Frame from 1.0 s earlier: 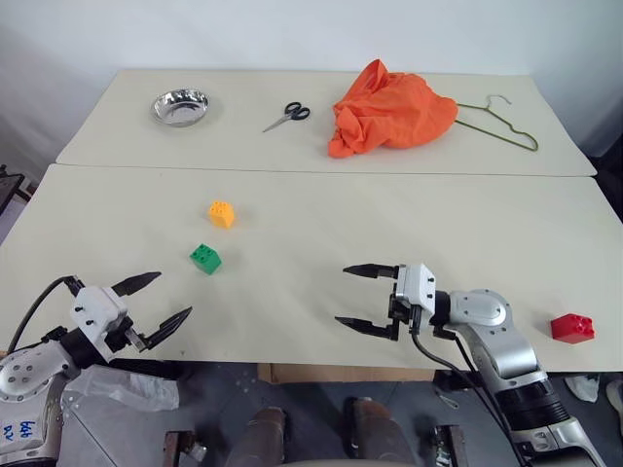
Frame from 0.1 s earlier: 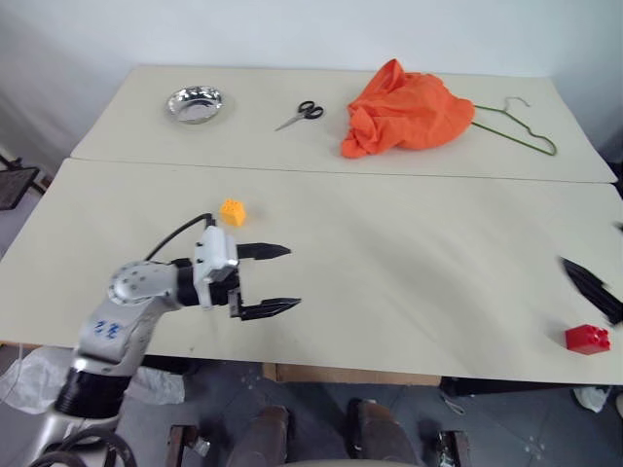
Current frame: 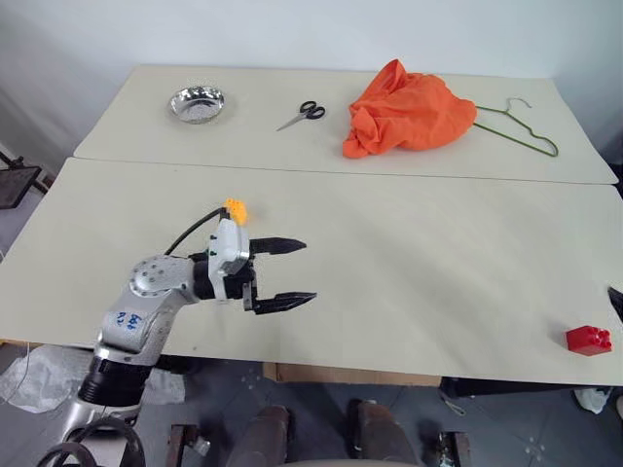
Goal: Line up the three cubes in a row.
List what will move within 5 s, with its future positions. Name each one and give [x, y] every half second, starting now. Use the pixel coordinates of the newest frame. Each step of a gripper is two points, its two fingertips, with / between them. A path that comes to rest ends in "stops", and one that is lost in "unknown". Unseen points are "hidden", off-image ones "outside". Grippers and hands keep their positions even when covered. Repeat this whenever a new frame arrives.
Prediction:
red toy cube: [589, 341] [585, 337] [582, 334] [575, 327] [557, 315] [491, 293] [424, 271] [381, 264] stops
yellow toy cube: [235, 212] [232, 213] [230, 214] [227, 214] [226, 214] [224, 214] [223, 214] stops
left gripper: [308, 245]/[317, 294] [308, 258]/[316, 307] [308, 267]/[314, 315] [304, 265]/[311, 313] [298, 263]/[306, 311] [287, 260]/[299, 306] [276, 258]/[292, 302] [260, 259]/[279, 302] [251, 258]/[274, 300] [147, 299]/[186, 322] [164, 283]/[196, 300]
right gripper: [621, 258]/[607, 286] [621, 282]/[593, 304] [616, 309]/[571, 331] [586, 315]/[558, 339] [562, 308]/[541, 328] [491, 284]/[475, 306] [419, 260]/[410, 284] [374, 252]/[369, 278] [367, 252]/[368, 282] [406, 222]/[401, 272] [403, 236]/[398, 287]

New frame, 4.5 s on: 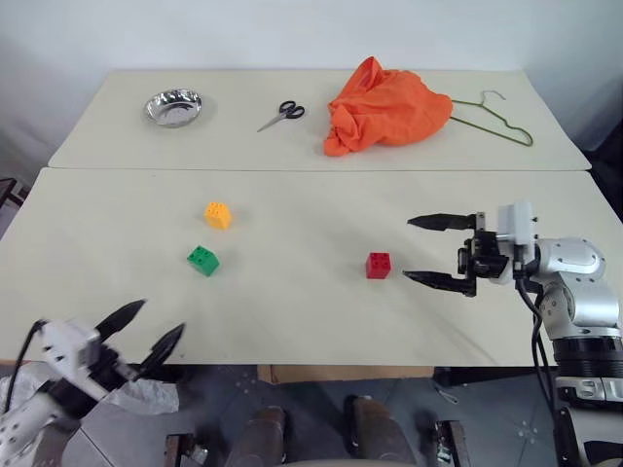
green toy cube: [203, 260] [203, 259] [203, 259] [210, 256] [279, 259] [317, 266] [311, 266] [318, 266] [316, 266] stops
yellow toy cube: [218, 215] [218, 215] [219, 216] [219, 216] [219, 216] [218, 216] [215, 216] [223, 214] [222, 215] [218, 221] [234, 243]
left gripper: [147, 299]/[186, 322] [164, 283]/[196, 300] [180, 267]/[205, 278] [199, 250]/[220, 258] [273, 249]/[285, 265] [312, 251]/[317, 277] [258, 247]/[268, 284] [124, 260]/[167, 271] [166, 224]/[208, 234] [205, 211]/[235, 218] [229, 234]/[244, 247]
right gripper: [406, 222]/[401, 272] [403, 236]/[398, 287] [401, 250]/[395, 301] [399, 262]/[392, 312] [414, 268]/[402, 317] [422, 272]/[406, 320] [407, 262]/[392, 312] [388, 242]/[375, 292] [396, 242]/[381, 292] [399, 245]/[382, 294] [403, 249]/[385, 296]

